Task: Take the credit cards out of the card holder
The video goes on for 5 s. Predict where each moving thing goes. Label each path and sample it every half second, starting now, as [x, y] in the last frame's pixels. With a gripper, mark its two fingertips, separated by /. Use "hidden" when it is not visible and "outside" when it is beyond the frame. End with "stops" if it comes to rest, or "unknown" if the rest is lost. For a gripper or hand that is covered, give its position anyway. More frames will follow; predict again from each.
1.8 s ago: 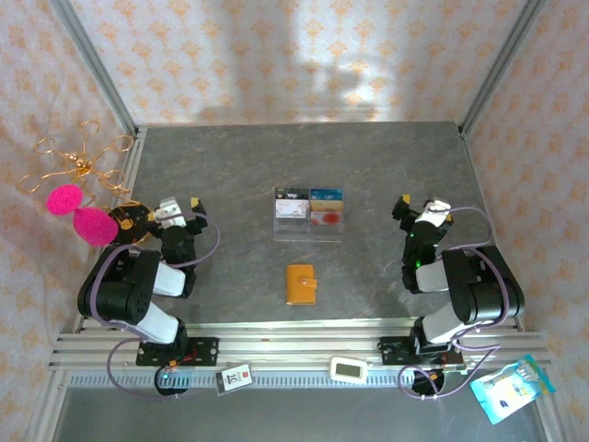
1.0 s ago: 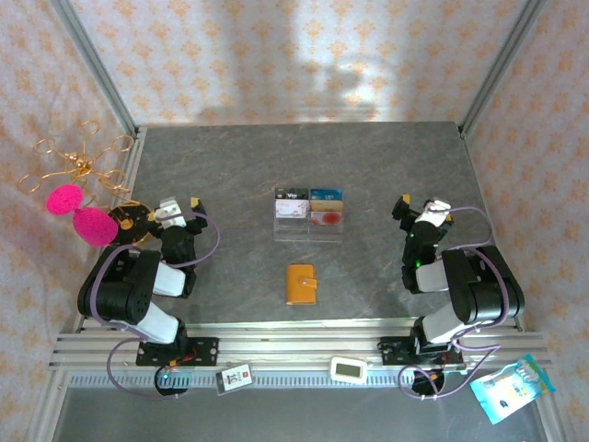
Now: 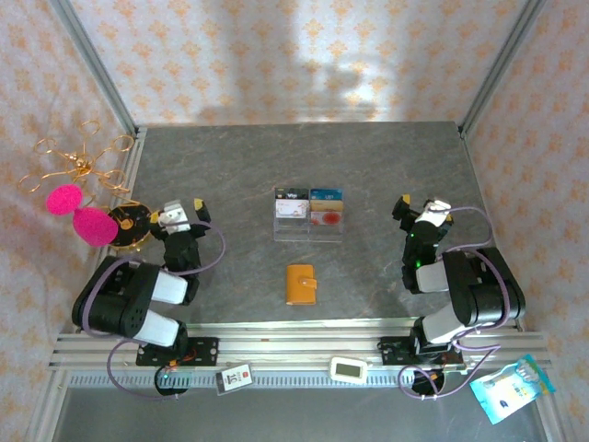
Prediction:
orange card holder: [301, 285] [301, 285] [301, 285] [301, 285] [300, 285] [299, 281] [298, 257] [289, 240] [281, 230] [284, 230] [287, 231]
robot's left gripper: [161, 210]/[194, 200] [159, 184]/[190, 168] [178, 189]/[194, 175] [248, 226]/[267, 223] [255, 244]/[270, 243] [263, 257]/[280, 258] [273, 257]/[287, 259] [277, 247]/[288, 255] [277, 241]/[282, 247] [281, 240]/[282, 240] [286, 242]/[287, 242]
robot's right gripper: [410, 197]/[440, 210] [437, 163]/[458, 189] [371, 183]/[392, 195] [304, 256]/[318, 257] [303, 271]/[315, 272] [307, 268]/[307, 268] [304, 244]/[304, 244] [294, 214]/[294, 214] [288, 212]/[288, 212] [297, 215]/[307, 216] [287, 234]/[304, 233]

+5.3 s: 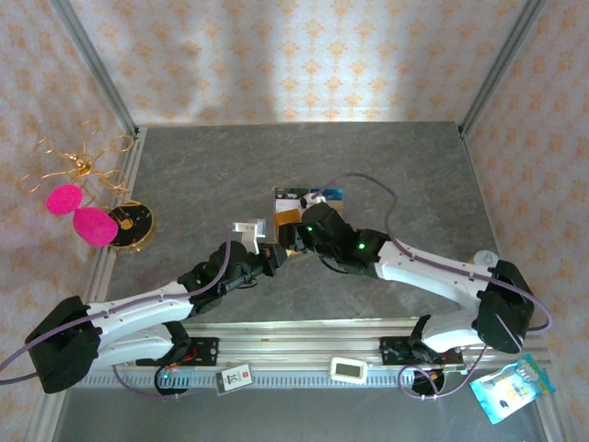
orange card holder: [289, 232] [290, 241] [292, 254] [294, 263] [291, 266] [282, 268] [288, 268] stops
robot's left gripper: [287, 244]/[288, 244] [284, 246]/[285, 246] [285, 254]/[285, 254] [281, 274]/[293, 273] [249, 248]/[269, 244] [249, 248]/[265, 246] [266, 260]/[275, 260] [272, 261]/[278, 261] [273, 255]/[281, 254] [255, 259]/[263, 257] [252, 262]/[254, 261]
robot's right gripper: [283, 230]/[301, 229] [292, 231]/[293, 230] [316, 244]/[316, 244] [320, 264]/[320, 264] [290, 250]/[290, 250] [311, 258]/[311, 258] [328, 267]/[335, 268] [306, 245]/[310, 245] [300, 264]/[300, 264] [306, 268]/[306, 268] [304, 268]/[307, 268]

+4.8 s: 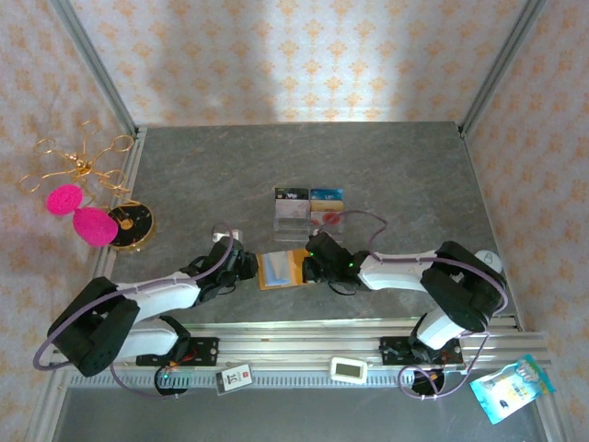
orange card holder: [287, 269] [288, 268] [288, 268] [288, 268] [286, 268] [288, 270] [291, 274] [295, 277] stops
robot's left gripper: [250, 261]/[255, 260] [252, 262]/[255, 261] [240, 248]/[252, 245] [225, 246]/[246, 240] [224, 246]/[245, 240] [242, 257]/[254, 254] [270, 269]/[270, 269] [278, 265]/[278, 265] [282, 266]/[282, 266] stops
robot's right gripper: [306, 268]/[307, 268] [296, 266]/[308, 264] [266, 252]/[290, 246] [268, 270]/[292, 261] [269, 272]/[289, 264] [277, 268]/[284, 266] [288, 272]/[289, 272] [314, 272]/[323, 272] [321, 248]/[332, 249] [311, 279]/[313, 279] [310, 277]/[312, 277]

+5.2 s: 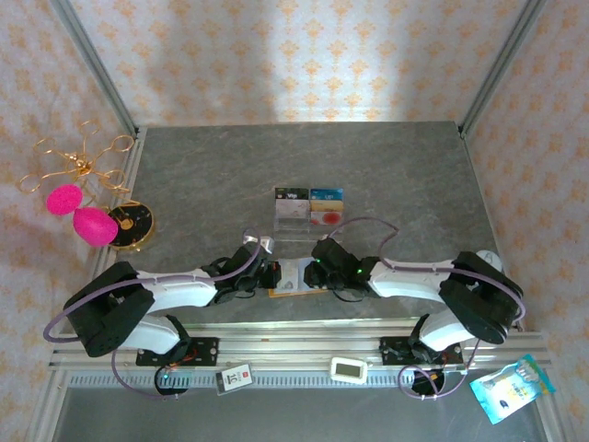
orange card holder: [298, 277] [298, 277] [298, 277] [298, 277] [297, 277] [298, 277] [298, 276] [309, 266] [311, 257] [304, 275] [303, 275]
white credit card: [287, 275] [287, 275] [287, 275] [288, 275] [289, 275] [291, 275] [292, 274] [306, 265] [313, 259] [306, 275] [305, 276]
robot's left gripper: [280, 270]/[280, 270] [280, 270]/[280, 270] [280, 270]/[280, 270] [279, 271]/[279, 271] [279, 271]/[279, 271] [284, 274]/[284, 274] [288, 273]/[288, 273] [288, 272]/[288, 272] [281, 260]/[282, 260] [290, 265]/[294, 265] [292, 277]/[293, 277]
robot's right gripper: [307, 275]/[312, 276] [298, 269]/[302, 270] [296, 274]/[300, 275] [296, 277]/[297, 277] [307, 277]/[307, 277] [307, 277]/[307, 277] [304, 275]/[306, 276] [321, 259]/[321, 259] [324, 269]/[324, 269] [310, 283]/[310, 283] [304, 282]/[309, 282]

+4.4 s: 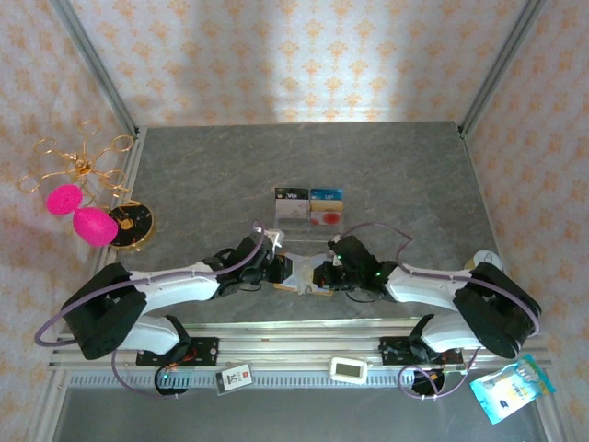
white credit card: [306, 274] [305, 276] [304, 277] [303, 278] [304, 277] [311, 270] [297, 215] [281, 194] [280, 205] [287, 216] [292, 226]
robot's left gripper: [288, 265]/[292, 265] [289, 272]/[293, 273] [291, 278]/[292, 279] [291, 279]/[291, 279] [294, 279]/[294, 279] [294, 280]/[294, 280] [263, 248]/[288, 249] [229, 233]/[259, 228] [222, 226]/[255, 223] [223, 222]/[257, 219] [223, 222]/[257, 219]
robot's right gripper: [314, 278]/[314, 278] [307, 283]/[307, 283] [305, 268]/[314, 268] [308, 274]/[316, 274] [306, 279]/[310, 279] [317, 272]/[317, 272] [312, 208]/[312, 208] [285, 194]/[285, 194] [285, 208]/[285, 208] [291, 221]/[291, 221] [294, 224]/[294, 224]

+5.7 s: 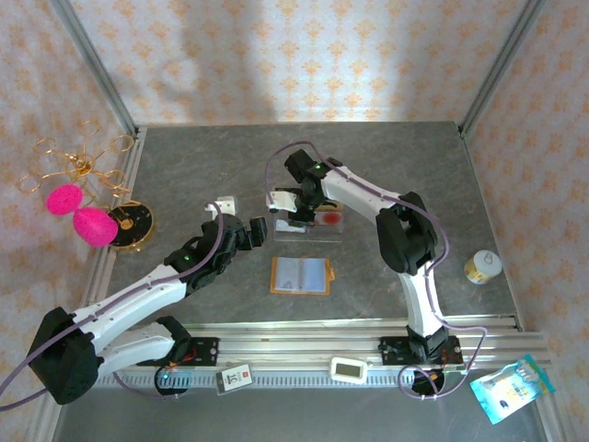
robot's left gripper: [225, 221]/[258, 219] [228, 221]/[261, 218] [230, 229]/[260, 224] [231, 246]/[258, 241] [237, 250]/[260, 246] [269, 265]/[270, 265] [291, 273]/[293, 273] [307, 280]/[310, 281] [280, 269]/[280, 269] [278, 268]/[285, 269] [282, 268]/[292, 271]
robot's right gripper: [292, 224]/[292, 223] [284, 221]/[285, 211] [272, 214]/[279, 206] [278, 278]/[288, 270] [281, 275]/[286, 272] [288, 275]/[288, 275] [294, 269]/[304, 265] [312, 256]/[321, 255] [295, 270]/[299, 270] [308, 277]/[312, 277] [305, 266]/[309, 265]

